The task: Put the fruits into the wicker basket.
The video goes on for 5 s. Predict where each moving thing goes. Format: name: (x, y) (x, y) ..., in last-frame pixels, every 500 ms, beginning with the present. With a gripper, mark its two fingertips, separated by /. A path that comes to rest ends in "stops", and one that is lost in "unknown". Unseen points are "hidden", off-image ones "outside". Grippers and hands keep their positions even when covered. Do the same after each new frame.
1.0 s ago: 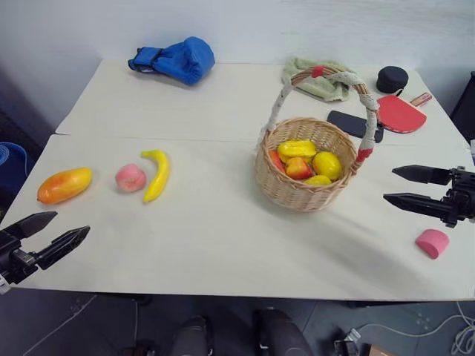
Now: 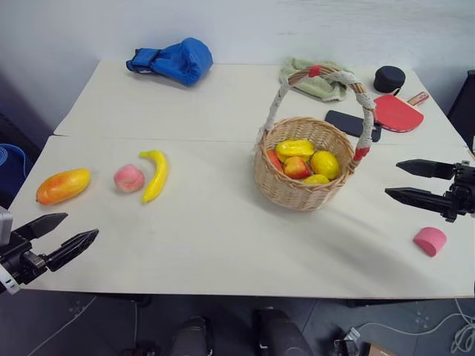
orange-yellow mango: (63, 185) (65, 183) (57, 185) (103, 158) (165, 120) (321, 126) (321, 165) (322, 171) (325, 171) stops
pink peach: (129, 178) (131, 177) (126, 177) (135, 174) (147, 169) (147, 168) (142, 171) (143, 171) (146, 169) (153, 166) (221, 156)
yellow banana: (157, 174) (158, 174) (154, 174) (163, 171) (174, 168) (174, 167) (169, 169) (170, 169) (174, 168) stops
wicker basket: (309, 151) (309, 151) (310, 151) (317, 151) (327, 152) (327, 152) (321, 150) (322, 151) (326, 152) stops
left gripper: (68, 214)/(99, 231) (31, 177)/(68, 191) (41, 162)/(71, 182) (95, 145)/(119, 170) (157, 111)/(177, 143) (309, 122)/(323, 148) (306, 107)/(326, 131) (109, 142)/(136, 159) (118, 159)/(141, 176) (152, 155)/(172, 171) (221, 146)/(240, 164)
right gripper: (396, 165)/(384, 191) (347, 170)/(346, 209) (321, 166)/(319, 214) (330, 159)/(322, 203) (341, 151)/(327, 191) (390, 163)/(364, 194) (389, 172)/(361, 203) (335, 156)/(319, 197) (317, 156)/(303, 198) (319, 155)/(305, 195) (339, 153)/(318, 189)

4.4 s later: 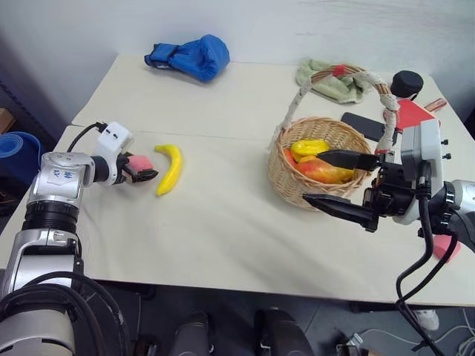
orange-yellow mango: (324, 171) (327, 171) (330, 171) (332, 171) (325, 169) (329, 171) (333, 173) (339, 175) (335, 173) (330, 171) (331, 172)
pink peach: (139, 168) (208, 158) (276, 148) (325, 146) (304, 142) (307, 148) (311, 152) (316, 153) (312, 151) (307, 149) (308, 149)
yellow banana: (171, 168) (175, 167) (178, 166) (179, 166) (172, 168) (176, 167) (189, 160) (239, 123) (290, 126) (309, 143) (319, 150)
wicker basket: (324, 151) (328, 152) (331, 152) (332, 153) (325, 150) (329, 152) (333, 154) (339, 155) (335, 154) (330, 153) (331, 153)
left gripper: (138, 157)/(158, 173) (207, 148)/(226, 166) (276, 139)/(294, 159) (325, 137)/(343, 157) (236, 119)/(253, 146) (195, 145)/(214, 165) (185, 158)/(201, 168) (232, 123)/(244, 135) (280, 107)/(290, 125) (299, 91)/(309, 116) (266, 134)/(271, 165)
right gripper: (315, 155)/(302, 196) (335, 154)/(316, 190) (354, 152)/(329, 184) (379, 154)/(348, 182) (355, 155)/(329, 187) (335, 158)/(314, 192) (327, 160)/(308, 194) (348, 160)/(324, 192) (379, 159)/(348, 186) (404, 156)/(366, 176) (410, 153)/(371, 162)

